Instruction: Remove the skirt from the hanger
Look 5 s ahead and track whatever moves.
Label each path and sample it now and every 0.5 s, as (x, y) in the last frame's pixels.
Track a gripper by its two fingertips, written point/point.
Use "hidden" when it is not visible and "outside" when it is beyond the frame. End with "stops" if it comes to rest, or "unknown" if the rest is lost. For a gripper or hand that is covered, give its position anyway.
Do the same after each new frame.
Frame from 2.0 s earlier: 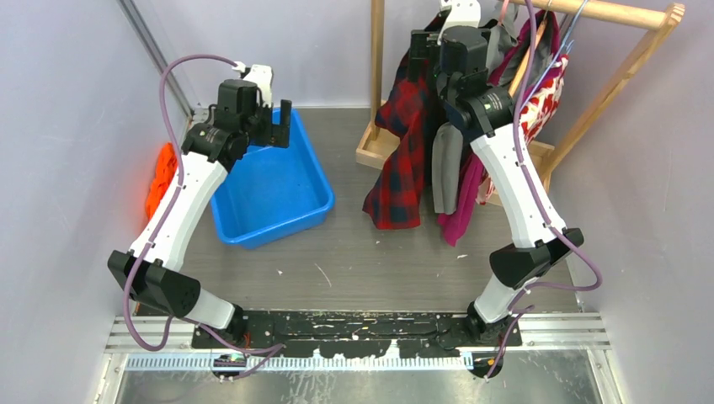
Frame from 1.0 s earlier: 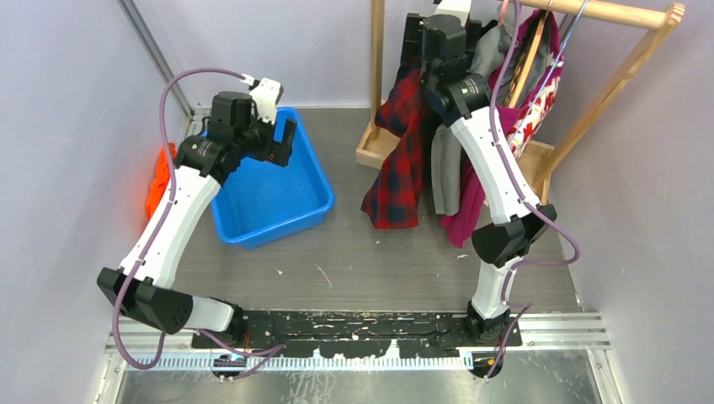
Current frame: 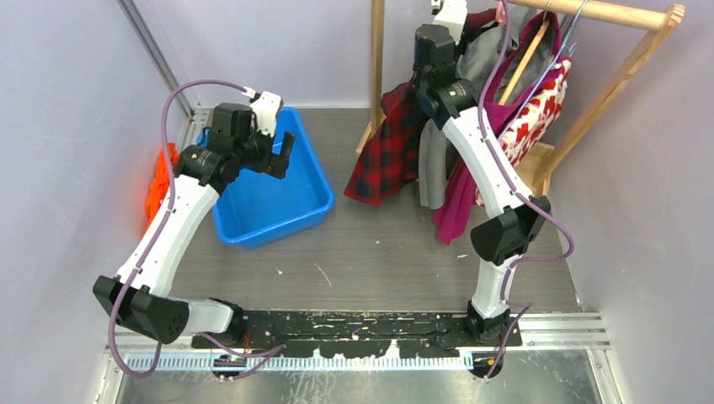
red plaid skirt: (408, 121) (399, 129) (398, 135) (414, 136) (415, 135) (410, 132) (412, 131) (413, 127) (415, 123) (412, 133) (409, 144)
robot's left gripper: (253, 150)/(288, 163) (253, 152)/(287, 164) (253, 152)/(287, 164) (254, 155)/(287, 168) (248, 162)/(282, 175) (249, 165)/(283, 179) (249, 167)/(283, 181) stops
robot's right gripper: (431, 53)/(446, 56) (427, 46)/(444, 46) (433, 40)/(450, 39) (445, 54)/(486, 59) (427, 29)/(466, 39) (428, 47)/(462, 59) (443, 34)/(473, 54) (439, 63)/(467, 79) (445, 70)/(460, 76) (432, 56)/(450, 57) (442, 73)/(460, 73)

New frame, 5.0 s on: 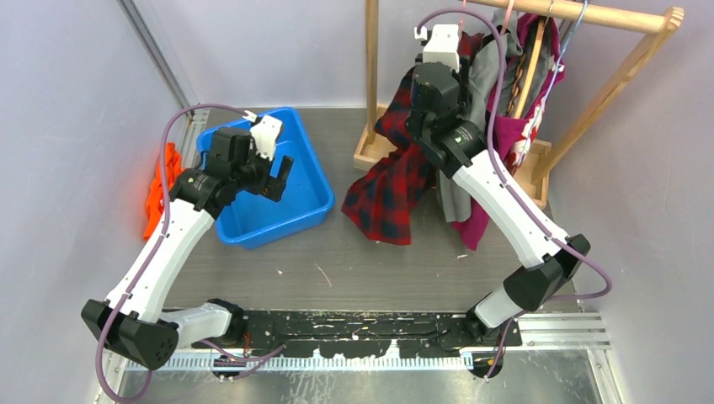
red plaid skirt: (408, 145) (412, 142) (415, 139) (417, 137) (423, 131) (422, 123) (414, 124) (414, 151) (407, 201) (387, 202) (380, 199)
pink wire hanger: (452, 69) hidden hidden (451, 65) (449, 61) (439, 58) (422, 60) (415, 77) (393, 116) (364, 121) (352, 118)
robot's left gripper: (252, 170)/(285, 185) (255, 171)/(287, 186) (254, 173)/(286, 188) (253, 175)/(285, 190) (252, 177)/(285, 192) (252, 177)/(285, 192) (253, 177)/(286, 192) (259, 151)/(292, 166) (291, 137)/(319, 151) (301, 121)/(327, 141) (313, 138)/(337, 151)
robot's right gripper: (443, 75)/(465, 77) (435, 52)/(477, 60) (424, 62)/(460, 70) (417, 79)/(449, 87) (441, 90)/(443, 91) (440, 88)/(442, 89) (437, 67)/(440, 67) (435, 119)/(438, 119) (407, 155)/(410, 154) (377, 161)/(379, 160) (372, 152)/(374, 151)

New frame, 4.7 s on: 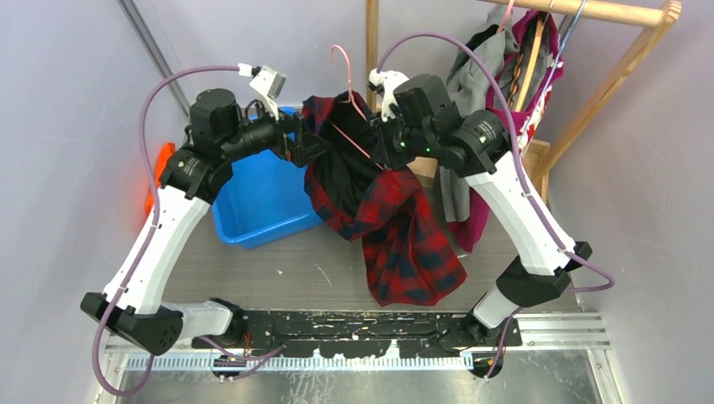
red plaid skirt: (379, 201) (382, 196) (371, 192) (364, 190) (366, 191) (365, 191) (365, 194) (366, 196) (359, 186) (354, 184) (351, 188)
pink wire hanger: (354, 121) (350, 116) (342, 119) (332, 127) (331, 127) (329, 127) (326, 126) (323, 124) (309, 92) (299, 78) (297, 83)
robot's left gripper: (305, 125)/(330, 143) (325, 141)/(330, 144) (302, 109)/(303, 109) (275, 100)/(276, 101) (286, 101)/(286, 101) (294, 107)/(296, 108) (278, 132)/(294, 137) (262, 129)/(280, 132) (247, 117)/(268, 121) (235, 75)/(258, 90) (248, 62)/(270, 75)
robot's right gripper: (373, 157)/(375, 156) (370, 154)/(372, 153) (366, 157)/(368, 156) (357, 168)/(359, 166) (355, 163)/(357, 162) (357, 164)/(359, 163) (361, 167)/(363, 166) (353, 156)/(355, 155) (328, 114)/(330, 113) (322, 125)/(324, 124) (318, 132)/(320, 130)

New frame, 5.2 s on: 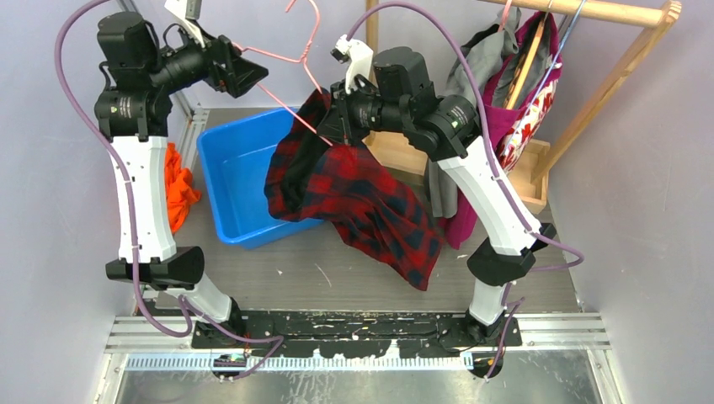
red plaid skirt: (349, 190) (352, 193) (355, 198) (356, 200) (353, 197) (346, 195) (334, 189) (326, 185) (326, 184) (328, 176) (336, 161)
pink wire hanger: (297, 85) (297, 93) (295, 101) (293, 105) (287, 104) (273, 104) (248, 101) (231, 101) (225, 104) (211, 99) (189, 93)
robot's left gripper: (244, 52)/(268, 69) (263, 60)/(281, 87) (284, 68)/(298, 95) (302, 89)/(307, 98) (266, 77)/(276, 86) (256, 82)/(267, 90) (218, 74)/(232, 82) (202, 76)/(217, 84) (193, 79)/(209, 86) (190, 83)/(205, 90) (188, 82)/(203, 89)
robot's right gripper: (318, 132)/(320, 131) (319, 139)/(321, 138) (320, 144)/(321, 143) (324, 143)/(326, 142) (313, 131)/(315, 130) (307, 131)/(309, 129) (279, 122)/(280, 121) (269, 125)/(271, 124) (261, 123)/(264, 121) (263, 119)/(265, 117) (269, 106)/(272, 105)

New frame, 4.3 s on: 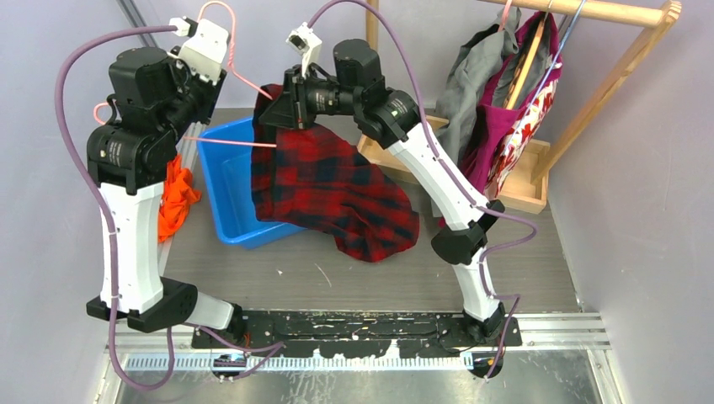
red plaid skirt: (326, 181) (333, 166) (341, 151) (344, 143) (297, 164) (290, 176) (306, 141) (298, 182) (300, 189) (300, 192) (294, 176)
pink wire hanger: (219, 100) (197, 95) (174, 89) (157, 74) (163, 87) (154, 96) (161, 96) (168, 98) (188, 116) (181, 144) (203, 155)
robot's left gripper: (193, 82)/(209, 89) (185, 84)/(201, 91) (163, 76)/(179, 80) (112, 66)/(132, 67) (112, 78)/(131, 79) (104, 87)/(124, 87) (118, 87)/(137, 88) (125, 86)/(144, 87) (157, 110)/(174, 111) (154, 134)/(171, 135) (158, 144)/(175, 144)
robot's right gripper: (263, 118)/(266, 115) (263, 115)/(266, 114) (298, 71)/(299, 71) (306, 77)/(307, 78) (252, 105)/(252, 105) (253, 74)/(253, 74) (268, 39)/(269, 39) (253, 143)/(254, 144) (287, 164)/(288, 164) (293, 157)/(295, 156) (253, 105)/(254, 104)

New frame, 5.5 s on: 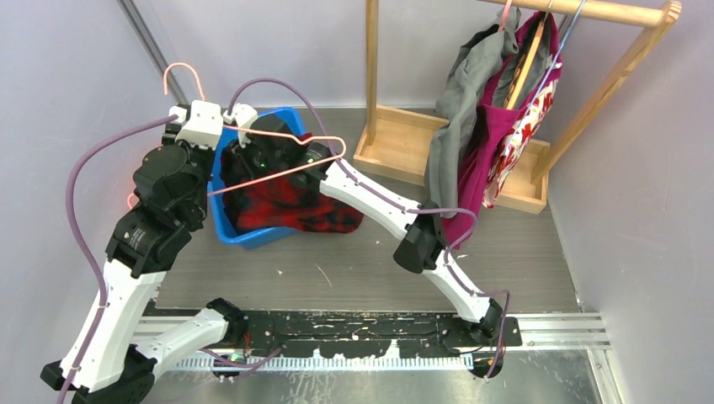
pink wire hanger: (223, 150) (225, 151) (236, 148) (255, 153) (298, 149) (325, 125) (331, 121) (336, 119) (336, 121) (358, 111) (404, 103)
robot's left gripper: (182, 137)/(197, 140) (183, 135)/(199, 138) (194, 129)/(208, 133) (213, 129)/(226, 136) (280, 110)/(289, 120) (318, 93)/(326, 103) (324, 89)/(332, 98) (321, 87)/(329, 97) (306, 78)/(334, 111) (280, 91)/(310, 122) (280, 113)/(308, 141)
robot's right gripper: (237, 167)/(244, 160) (274, 138)/(302, 116) (298, 136)/(326, 113) (368, 91)/(403, 73) (381, 84)/(420, 65) (366, 109)/(396, 88) (337, 122)/(355, 110) (344, 116)/(345, 115) (340, 120)/(341, 120) (364, 110)/(365, 110) (426, 90)/(428, 90)

